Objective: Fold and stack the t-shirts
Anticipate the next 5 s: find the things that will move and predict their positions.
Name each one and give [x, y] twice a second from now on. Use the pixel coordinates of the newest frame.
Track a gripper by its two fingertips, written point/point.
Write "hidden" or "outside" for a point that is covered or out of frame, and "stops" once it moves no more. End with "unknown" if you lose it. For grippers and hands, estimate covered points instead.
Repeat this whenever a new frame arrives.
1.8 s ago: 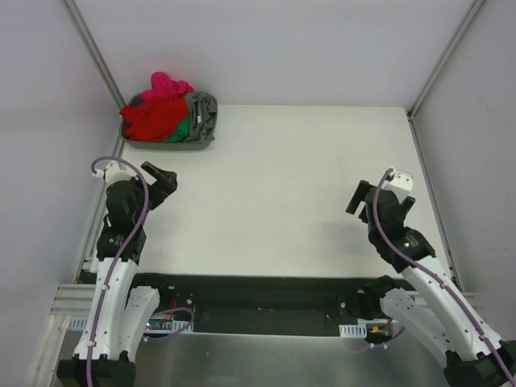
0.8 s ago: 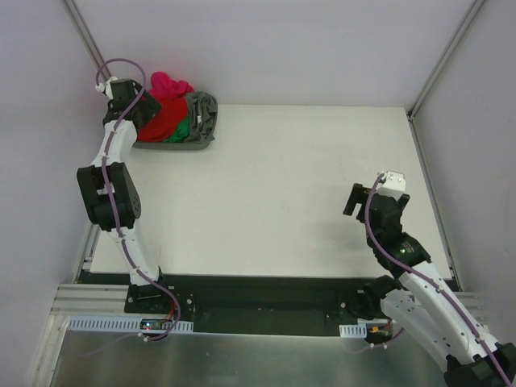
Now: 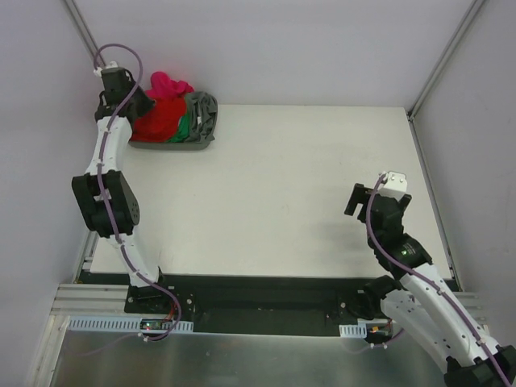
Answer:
red t-shirt: [156, 118] [145, 105] [181, 137] [254, 155] [272, 178] [271, 189] [271, 189] [264, 169] [254, 150] [254, 128] [277, 85]
robot's left gripper: [155, 101]/[155, 101] [125, 46]/[125, 46] [149, 38]/[149, 38] [262, 62]/[262, 62] [244, 187]/[244, 187] [240, 201]/[240, 201] [238, 204]/[238, 204] [224, 154]/[224, 154] [184, 85]/[184, 85] [213, 53]/[213, 53] [215, 43]/[215, 43]
robot's right gripper: [355, 196]/[385, 203] [354, 195]/[384, 202] [354, 198]/[384, 204] [355, 199]/[385, 206] [342, 205]/[371, 208] [293, 174]/[316, 174] [297, 173]/[298, 173] [319, 143]/[319, 143] [371, 107]/[371, 107] [342, 76]/[342, 76] [355, 76]/[355, 76]

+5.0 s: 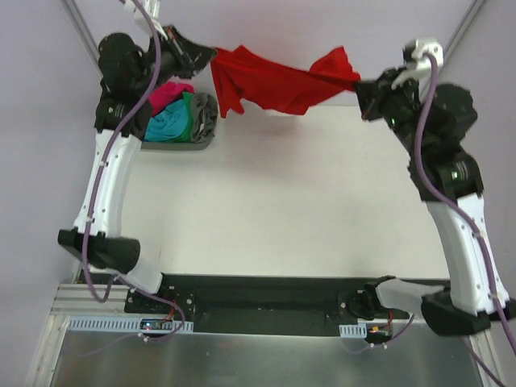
red t-shirt: [279, 81] [271, 141] [268, 166] [268, 166] [265, 165] [278, 182] [287, 193] stops
robot's left gripper: [215, 49]/[215, 49] [172, 200]/[195, 188] [216, 207]/[238, 200] [273, 201]/[292, 195] [252, 205]/[272, 198] [230, 197]/[250, 187] [227, 183]/[249, 175] [252, 221]/[273, 223] [257, 236]/[269, 237] [261, 240]/[267, 240] [255, 237]/[255, 237]
robot's right gripper: [356, 82]/[356, 82] [257, 246]/[269, 238] [283, 184]/[309, 182] [290, 139]/[312, 143] [282, 158]/[302, 165] [267, 211]/[288, 215] [287, 213]/[312, 216] [333, 218]/[358, 229] [336, 220]/[361, 231] [339, 221]/[364, 233] [343, 224]/[369, 236]

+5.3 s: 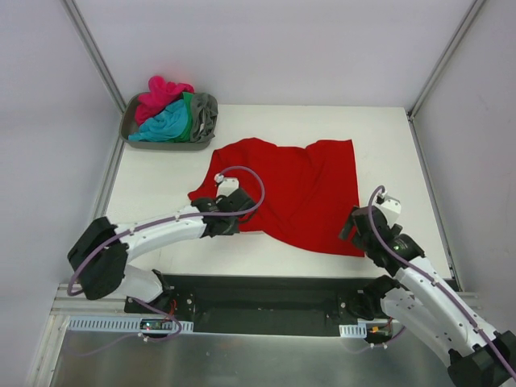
red t-shirt: [286, 193] [285, 193] [284, 193] [284, 193] [284, 193] [286, 182] [277, 183] [264, 192] [265, 204] [285, 206] [297, 195]
robot's left gripper: [228, 227]/[228, 227] [214, 227]/[214, 227] [207, 226]/[207, 226] [206, 227]/[206, 227] [206, 227]/[206, 227] [200, 198]/[200, 198] [157, 139]/[157, 139] [97, 77]/[97, 77] [196, 50]/[196, 50] [246, 126]/[246, 126] [243, 125]/[243, 125]
robot's right gripper: [347, 231]/[374, 243] [353, 246]/[378, 262] [351, 243]/[372, 257] [356, 250]/[365, 257] [357, 249]/[360, 251] [360, 215]/[360, 215] [397, 161]/[397, 161] [442, 142]/[442, 142] [402, 127]/[402, 127] [375, 147]/[375, 147] [374, 144]/[374, 144]

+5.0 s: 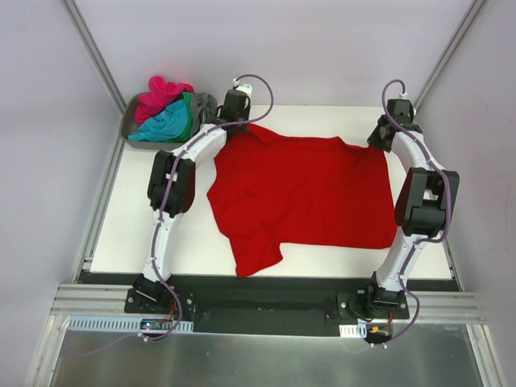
red t-shirt: [297, 195] [298, 197] [301, 200] [304, 203] [302, 206] [298, 206] [298, 206] [295, 205] [285, 204] [278, 205] [278, 205]
robot's left gripper: [243, 123]/[243, 123] [233, 135]/[233, 135] [235, 159]/[235, 159] [234, 173]/[234, 173] [235, 193]/[235, 193] [221, 203]/[248, 201] [233, 173]/[257, 169] [225, 179]/[248, 174] [204, 177]/[227, 169] [203, 170]/[228, 163] [208, 258]/[233, 254]
robot's right gripper: [373, 144]/[373, 144] [382, 142]/[382, 142] [388, 144]/[388, 144] [395, 137]/[395, 137] [393, 152]/[394, 152] [384, 161]/[409, 171] [360, 154]/[381, 166] [354, 169]/[374, 182] [340, 177]/[361, 188] [363, 168]/[388, 182] [378, 213]/[400, 233]

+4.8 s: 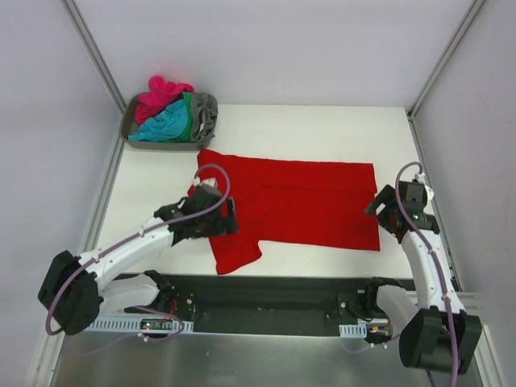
red t-shirt: [278, 205] [278, 205] [278, 205] [278, 205] [278, 204] [279, 203] [282, 199] [281, 191] [280, 187] stops
robot's left gripper: [212, 231]/[238, 227] [215, 265]/[226, 262] [221, 269]/[222, 269] [222, 264]/[222, 264] [225, 257]/[225, 257] [231, 243]/[231, 243] [234, 207]/[234, 207] [233, 183]/[233, 183] [231, 170]/[231, 170] [228, 163]/[228, 163] [225, 164]/[226, 163]
robot's right gripper: [371, 212]/[394, 230] [381, 221]/[402, 242] [379, 228]/[400, 249] [362, 238]/[379, 255] [368, 241]/[377, 251] [367, 239]/[367, 240] [367, 223]/[367, 224] [369, 203]/[369, 204] [370, 192]/[371, 194] [370, 192]/[371, 193] [370, 188]/[376, 195]

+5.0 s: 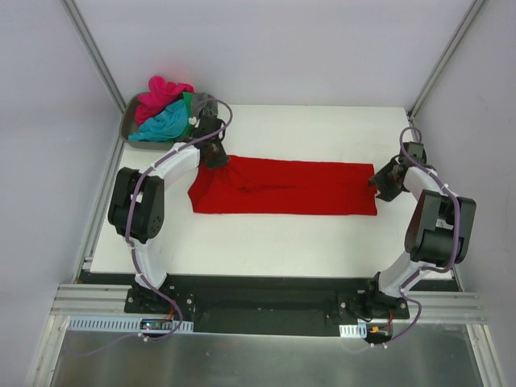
red t-shirt: [280, 185] [280, 185] [280, 185] [280, 185] [280, 185] [280, 185] [280, 185] [287, 193] [289, 196] [289, 193] [289, 190]
robot's left gripper: [224, 163]/[226, 163] [213, 166]/[237, 157] [236, 187]/[256, 178] [237, 189]/[257, 180] [244, 158]/[265, 150] [230, 177]/[252, 174] [234, 176]/[256, 170] [253, 160]/[273, 151] [289, 141]/[305, 129] [296, 134]/[307, 121] [295, 123]/[311, 115]
robot's right gripper: [369, 186]/[378, 195] [363, 179]/[383, 196] [331, 196]/[352, 207] [332, 197]/[353, 208] [333, 197]/[354, 208] [334, 193]/[356, 204] [328, 165]/[349, 174] [320, 206]/[342, 217] [268, 245]/[290, 248] [266, 243]/[288, 245] [309, 227]/[334, 233]

